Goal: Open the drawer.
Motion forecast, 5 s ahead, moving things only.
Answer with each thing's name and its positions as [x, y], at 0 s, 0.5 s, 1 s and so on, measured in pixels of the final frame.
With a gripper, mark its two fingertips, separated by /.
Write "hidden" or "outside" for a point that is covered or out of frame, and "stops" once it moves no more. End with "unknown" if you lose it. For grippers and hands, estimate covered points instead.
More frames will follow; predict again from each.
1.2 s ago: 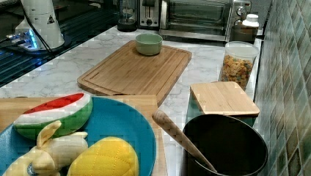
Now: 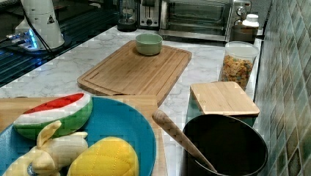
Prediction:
black robot gripper: outside outside [110, 40]/[113, 34] [104, 55]/[107, 47] [99, 69]/[101, 60] [89, 85]/[93, 74] [77, 101]/[82, 89] [78, 104]/[84, 93] [80, 107]/[85, 97] [81, 108]/[85, 99] [79, 103]/[82, 99]

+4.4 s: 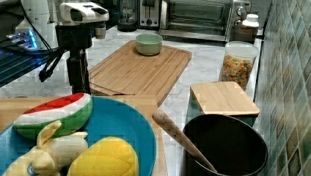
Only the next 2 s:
wooden drawer with black handle: hidden hidden [66, 116] [71, 99] [75, 82]
black robot gripper: [81, 109]/[86, 100] [80, 104]/[82, 99] [81, 95]/[82, 92] [86, 81]/[87, 78] [91, 66]/[92, 64]

